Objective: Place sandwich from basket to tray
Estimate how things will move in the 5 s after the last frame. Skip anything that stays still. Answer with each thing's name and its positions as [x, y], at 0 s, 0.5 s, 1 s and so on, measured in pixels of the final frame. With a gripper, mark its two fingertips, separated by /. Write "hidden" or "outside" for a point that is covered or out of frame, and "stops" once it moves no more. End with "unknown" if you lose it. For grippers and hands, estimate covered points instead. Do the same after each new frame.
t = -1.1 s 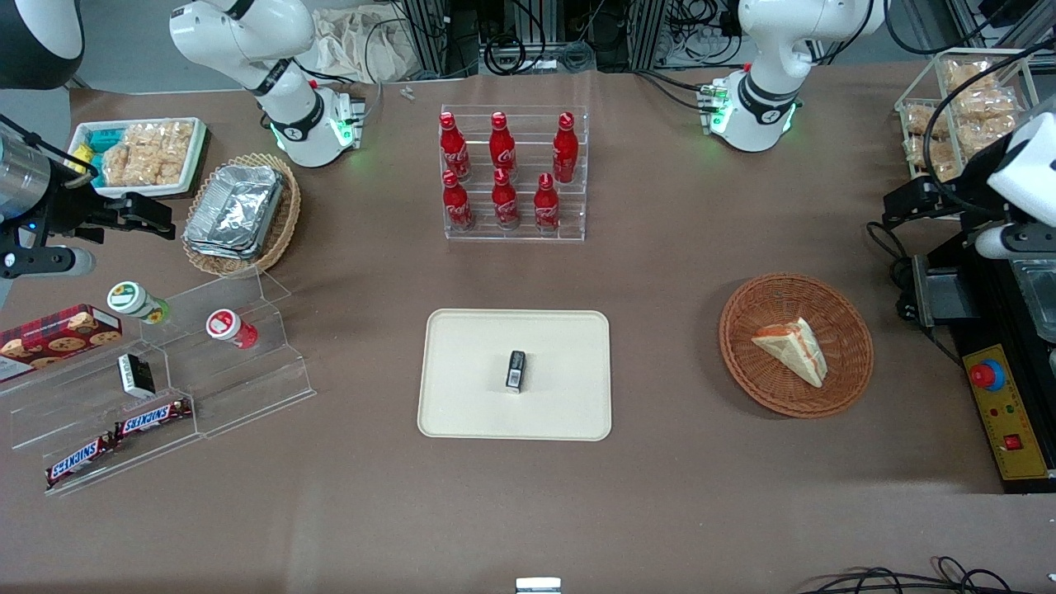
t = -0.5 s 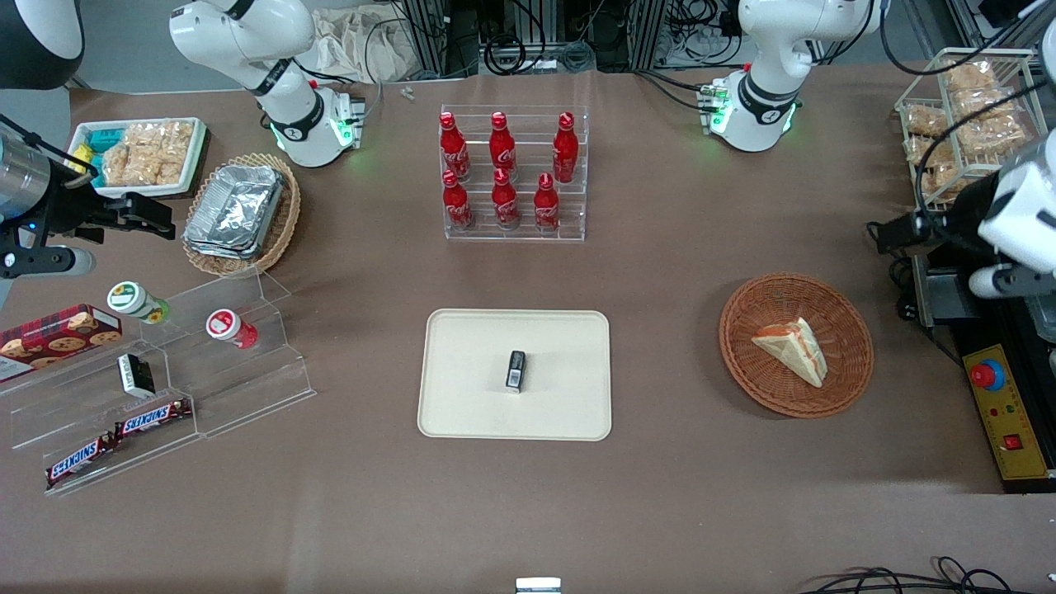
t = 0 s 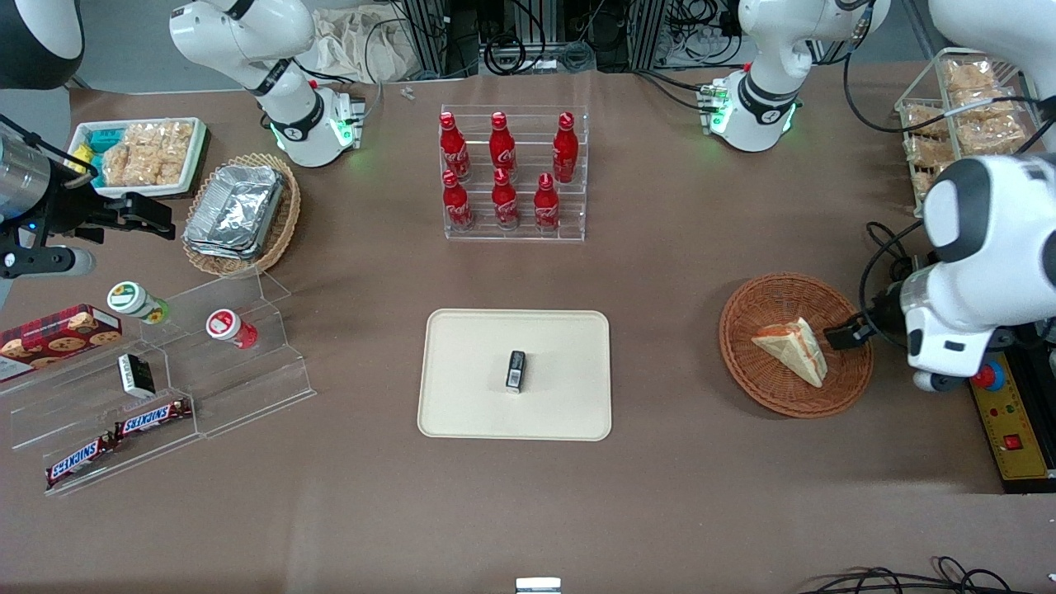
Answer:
triangular sandwich: [794, 348] [794, 348] [794, 348] [735, 344] [674, 340] [624, 338] [610, 346] [596, 354] [589, 358] stops
right gripper: [827, 332]/[830, 345] [794, 343]/[789, 361] [795, 340]/[789, 360] [738, 338]/[729, 354] [678, 336]/[667, 348] [632, 337]/[619, 345] [634, 344]/[621, 351] [636, 352]/[623, 358] [683, 333]/[673, 341] [781, 283]/[778, 297] [837, 254]/[838, 272]

